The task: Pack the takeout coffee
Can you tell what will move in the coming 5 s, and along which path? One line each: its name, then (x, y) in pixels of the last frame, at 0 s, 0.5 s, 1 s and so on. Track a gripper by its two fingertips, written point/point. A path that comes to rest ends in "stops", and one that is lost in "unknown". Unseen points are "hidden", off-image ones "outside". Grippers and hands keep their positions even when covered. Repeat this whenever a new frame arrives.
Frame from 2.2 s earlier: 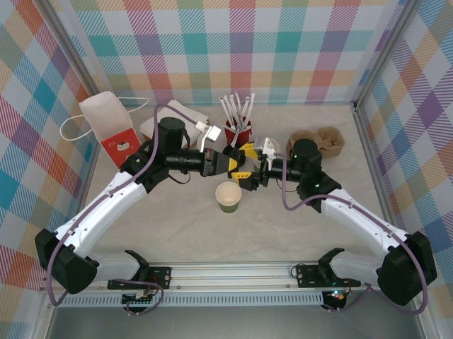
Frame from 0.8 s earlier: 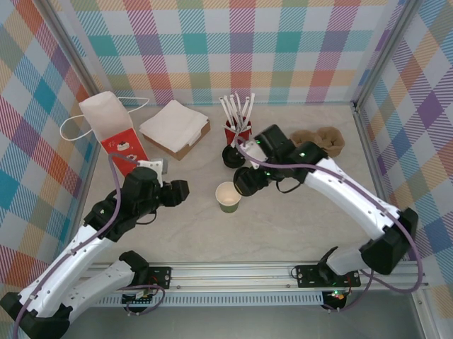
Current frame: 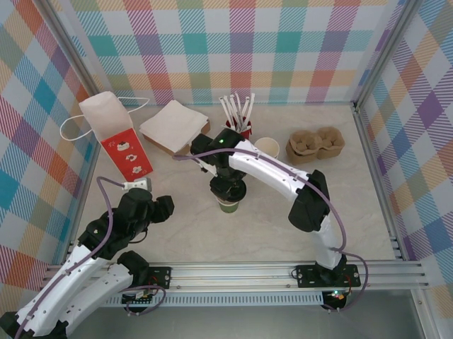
robot's left gripper: (153, 203)/(169, 200) (153, 205)/(170, 201) (153, 205)/(170, 202) (153, 205)/(170, 202) (154, 205)/(171, 201) (163, 202)/(180, 199) (196, 190)/(213, 186) (210, 188)/(224, 184) (212, 190)/(223, 187) (211, 191)/(222, 188) (211, 192)/(220, 189)
robot's right gripper: (226, 194)/(237, 179) (224, 196)/(234, 181) (222, 199)/(232, 184) (223, 199)/(234, 183) (222, 201)/(235, 182) (221, 199)/(236, 179) (243, 185)/(259, 177) (236, 185)/(250, 181) (237, 188)/(248, 185) (237, 189)/(247, 187) (236, 190)/(246, 188)

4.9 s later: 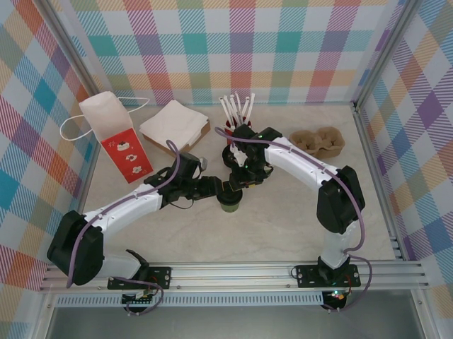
black plastic lid: (229, 193) (229, 193) (228, 193) (226, 193) (222, 193) (218, 192) stops
green paper cup: (229, 197) (229, 197) (228, 198) (226, 198) (223, 197) (219, 197) stops
robot's left gripper: (211, 192)/(221, 189) (212, 193)/(220, 190) (212, 192)/(221, 189) (206, 188)/(221, 183) (192, 187)/(209, 182) (187, 188)/(204, 182) (192, 193)/(208, 186) (197, 196)/(209, 190) (199, 195)/(210, 190) (196, 188)/(211, 181) (168, 188)/(185, 180)
robot's right gripper: (236, 190)/(246, 187) (235, 191)/(245, 189) (235, 190)/(245, 188) (234, 189)/(250, 186) (226, 195)/(242, 195) (216, 188)/(230, 189) (219, 185)/(231, 185) (224, 191)/(232, 191) (225, 192)/(232, 192) (225, 182)/(243, 180) (215, 194)/(237, 183)

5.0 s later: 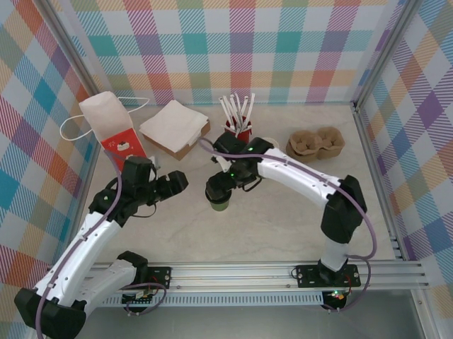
black plastic lid: (218, 191) (218, 191) (219, 191) (220, 192) (242, 191) (282, 182) (296, 171) (294, 169) stops
green paper cup: (219, 196) (219, 196) (219, 196) (220, 197) (243, 195) (281, 186) (294, 176) (292, 174) stops
robot's left gripper: (167, 188)/(185, 180) (164, 196)/(182, 188) (164, 197)/(182, 188) (164, 197)/(182, 188) (164, 198)/(182, 189) (164, 197)/(183, 188) (164, 197)/(183, 188) (163, 196)/(183, 187) (148, 166)/(173, 158) (110, 117)/(137, 108) (118, 115)/(136, 103)
robot's right gripper: (214, 194)/(237, 183) (211, 200)/(231, 185) (210, 202)/(230, 187) (212, 204)/(229, 191) (229, 205)/(247, 193) (280, 187)/(301, 184) (283, 177)/(303, 176) (281, 174)/(305, 173) (293, 165)/(319, 165) (292, 167)/(317, 170) (290, 172)/(314, 175)

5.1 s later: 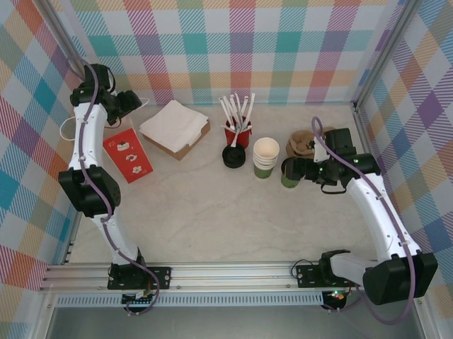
red and white paper bag: (117, 136) (126, 144) (135, 152) (151, 163) (185, 180) (196, 182) (202, 184) stops
robot's left gripper: (120, 115)/(136, 105) (130, 116)/(134, 113) (133, 123)/(134, 123) (161, 147)/(161, 147) (202, 169)/(202, 169) (213, 173)/(216, 174) (203, 164)/(222, 169) (159, 161)/(188, 164) (148, 164)/(178, 165) stops
robot's right gripper: (289, 172)/(314, 175) (289, 173)/(314, 175) (291, 173)/(316, 175) (291, 177)/(316, 180) (295, 177)/(320, 183) (296, 176)/(321, 181) (294, 164)/(320, 166) (302, 144)/(326, 147) (308, 139)/(327, 141) (309, 141)/(322, 141) (311, 142)/(320, 142)

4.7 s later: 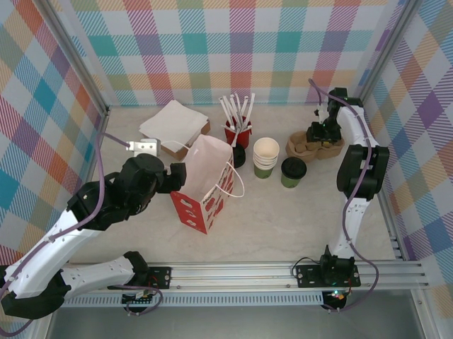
brown pulp cup carrier: (316, 142) (316, 143) (316, 143) (318, 141) (320, 139) (311, 141) (277, 147) (222, 144) (209, 149) (208, 156) (208, 162)
robot's left gripper: (148, 164)/(179, 165) (148, 165)/(179, 165) (148, 165)/(180, 166) (149, 165)/(181, 166) (149, 157)/(181, 156) (155, 165)/(182, 162) (162, 176)/(184, 172) (163, 182)/(182, 178) (163, 185)/(182, 181) stops
robot's right gripper: (310, 142)/(321, 142) (311, 141)/(321, 142) (312, 141)/(320, 142) (313, 141)/(321, 141) (316, 137)/(325, 137) (311, 143)/(318, 144) (278, 146)/(285, 147) (221, 140)/(226, 139) (194, 149)/(199, 149) (199, 160)/(204, 159) (206, 160)/(212, 159)

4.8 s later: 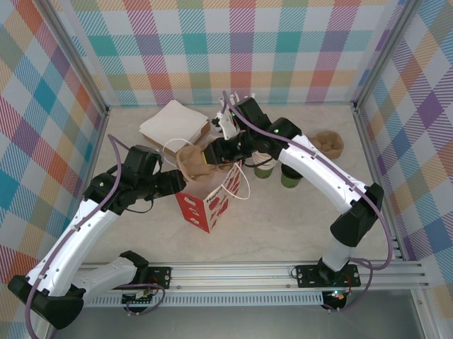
red and white paper bag: (208, 183) (211, 183) (213, 184) (216, 185) (218, 187) (219, 188) (219, 188) (219, 189) (219, 188) (220, 190) (221, 193)
brown pulp cup carrier: (207, 160) (210, 164) (212, 169) (214, 172) (216, 175) (218, 178) (219, 181) (219, 183) (219, 183) (219, 186) (220, 189)
robot's left gripper: (164, 185)/(181, 181) (165, 185)/(180, 181) (167, 186)/(181, 182) (173, 188)/(186, 185) (173, 186)/(185, 184) (174, 184)/(185, 182) (177, 181)/(187, 179) (177, 179)/(187, 177) (179, 176)/(193, 174) (180, 174)/(192, 172) (181, 172)/(191, 171)
robot's right gripper: (204, 160)/(211, 159) (209, 162)/(215, 160) (213, 165)/(220, 163) (214, 166)/(221, 163) (219, 167)/(225, 164) (219, 175)/(225, 170) (220, 180)/(226, 175) (221, 182)/(227, 178) (219, 183)/(225, 178) (221, 185)/(227, 180) (221, 189)/(227, 184)

